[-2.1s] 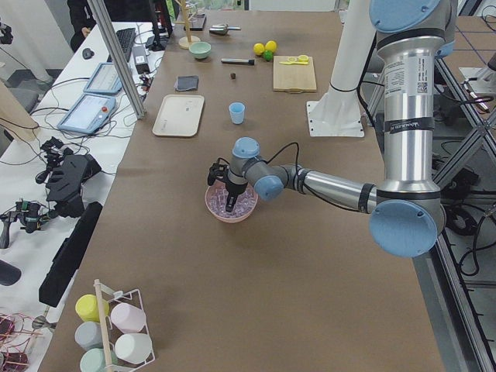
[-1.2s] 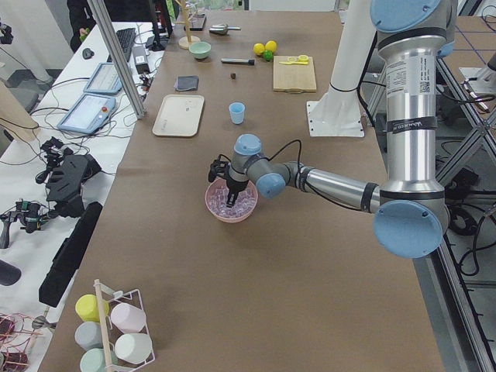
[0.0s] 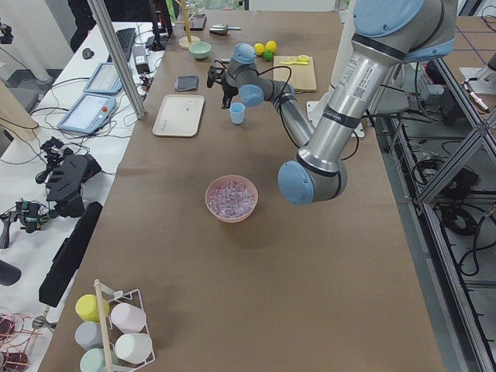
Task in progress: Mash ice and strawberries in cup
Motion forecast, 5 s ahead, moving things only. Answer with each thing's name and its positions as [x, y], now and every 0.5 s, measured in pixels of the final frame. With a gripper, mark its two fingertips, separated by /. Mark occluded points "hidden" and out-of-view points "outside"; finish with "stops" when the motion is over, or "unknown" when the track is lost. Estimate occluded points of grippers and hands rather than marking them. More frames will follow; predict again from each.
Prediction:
clear ice cube: [224, 109] [232, 107] [240, 105] hidden hidden hidden hidden hidden hidden hidden hidden
robot's left gripper: [223, 110]/[224, 106] [237, 103]/[238, 99] [239, 106]/[240, 102] [236, 109]/[236, 101] [225, 109]/[226, 94] [191, 125]/[199, 109] [172, 169]/[180, 149] [185, 233]/[194, 209] [189, 257]/[198, 233] [190, 263]/[199, 238] [190, 264]/[199, 238]
robot's right gripper: [240, 7]/[242, 2] [240, 7]/[242, 2] [240, 7]/[242, 2] [240, 7]/[242, 2] [236, 5]/outside [229, 6]/[228, 0] [229, 18]/[228, 13] [231, 41]/[227, 36] [229, 59]/[224, 52] [229, 71]/[224, 64] [232, 75]/[227, 68]

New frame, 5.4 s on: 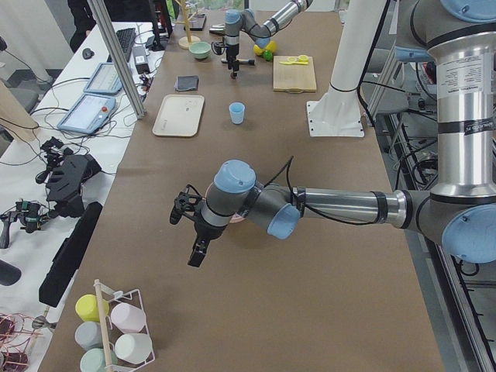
red strawberry: [233, 76] [230, 73] [228, 71] [226, 73] [229, 88] [234, 97] hidden hidden hidden hidden hidden
robot's left gripper: [191, 264]/[200, 239] [191, 263]/[200, 238] [192, 263]/[200, 238] [192, 264]/[200, 239] [192, 269]/[200, 243] [193, 276]/[200, 249] [194, 277]/[200, 250] [194, 278]/[200, 251] [193, 281]/[199, 253] [193, 287]/[199, 258] [189, 283]/[197, 256]
robot's right gripper: [234, 77]/[230, 71] [235, 78]/[231, 74] [231, 75]/[230, 73] [225, 73]/[224, 71] [230, 92]/[228, 89] [235, 101]/[234, 98] [234, 105]/[232, 102] [237, 108]/[235, 104] [233, 98]/[231, 91] [222, 63]/[223, 56] [228, 47]/[230, 39]

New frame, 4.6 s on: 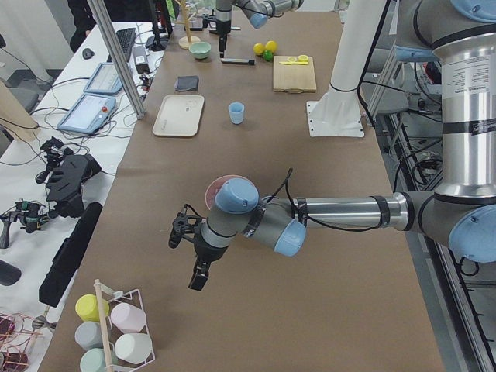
robot's left gripper: [192, 287]/[199, 259] [188, 282]/[196, 255] [183, 276]/[193, 249] [181, 273]/[191, 247] [178, 271]/[189, 245] [176, 270]/[187, 244] [176, 269]/[187, 243] [175, 268]/[186, 242] [171, 266]/[183, 240] stops
robot's right gripper: [221, 59]/[223, 51] [229, 46]/[231, 38] [228, 51]/[231, 43] [226, 62]/[227, 54] [228, 63]/[229, 55] [228, 64]/[229, 55] [228, 64]/[229, 56] [229, 65]/[230, 57] [229, 66]/[230, 60] [229, 65]/[229, 62] [226, 62]/[226, 60]

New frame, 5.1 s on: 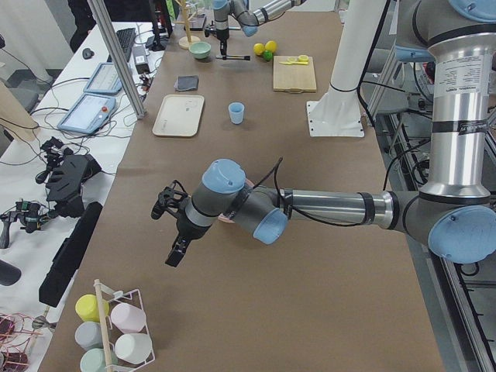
steel muddler with black tip: [233, 57] [228, 53] [222, 49] [218, 49] [216, 54] [217, 56] [218, 59] [234, 73] [242, 81] [241, 81] [232, 81]
robot's left gripper: [169, 263]/[181, 238] [171, 267]/[183, 242] [175, 272]/[186, 246] [187, 286]/[195, 258] [190, 304]/[196, 275] [193, 320]/[197, 289] [196, 326]/[200, 295] [202, 338]/[204, 305] [207, 346]/[207, 311] [211, 349]/[211, 314] [213, 351]/[213, 316]
robot's right gripper: [224, 61]/[224, 58] [218, 54]/[219, 52] [213, 50]/[213, 48] [208, 51]/[206, 49] [208, 57]/[205, 55] [211, 60]/[207, 59] [212, 56]/[208, 55] [228, 70]/[223, 70] [241, 76]/[237, 76] [237, 74]/[232, 74] [224, 71]/[220, 70]

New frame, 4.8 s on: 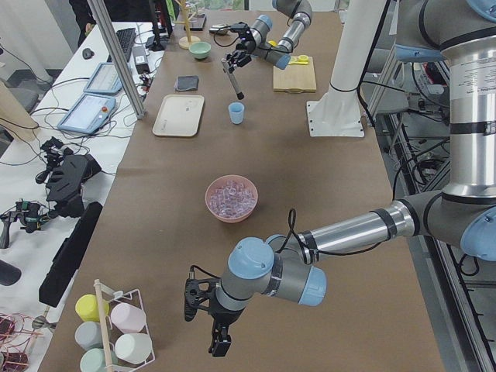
steel muddler with black tip: [233, 79] [231, 84] [230, 89] [231, 93] [233, 96] [233, 97] [231, 92] [229, 86] [228, 82] [229, 87] [229, 92]
robot's left gripper: [212, 351]/[212, 316] [215, 352]/[215, 317] [218, 354]/[217, 319] [219, 355]/[218, 320] [223, 356]/[221, 321] stops
robot's right gripper: [227, 71]/[223, 71] [222, 74]/[217, 73] [223, 83]/[219, 81] [228, 87]/[224, 86] [229, 89]/[225, 87] [229, 89]/[225, 88] [228, 91]/[223, 89] [224, 81]/[220, 80] [223, 75]/[218, 73] [223, 80]/[219, 79] [224, 88]/[220, 86]

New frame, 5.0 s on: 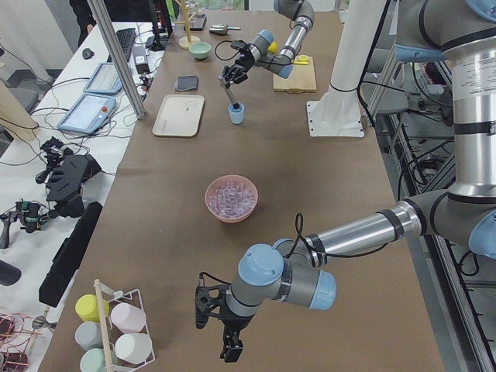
steel muddler with black tip: [229, 92] [229, 95] [227, 93] [220, 80] [213, 67] [208, 41] [222, 33] [230, 42] [236, 50] [236, 55] [235, 59]
robot's left gripper: [224, 356]/[222, 321] [222, 355]/[220, 320] [219, 354]/[218, 319] [218, 353]/[217, 318] [213, 349]/[213, 314] [203, 343]/[206, 308] [197, 334]/[202, 301] [188, 324]/[195, 293] [181, 319]/[189, 289] [176, 316]/[185, 287] [175, 315]/[184, 286]
robot's right gripper: [224, 87]/[220, 86] [223, 90]/[219, 89] [221, 88]/[217, 86] [215, 72]/[211, 71] [205, 62]/[202, 60] [196, 37]/[195, 35] [212, 35]/[212, 33] [224, 50]/[224, 47] [229, 56]/[229, 53] [227, 60]/[227, 58] [226, 62]/[227, 58]

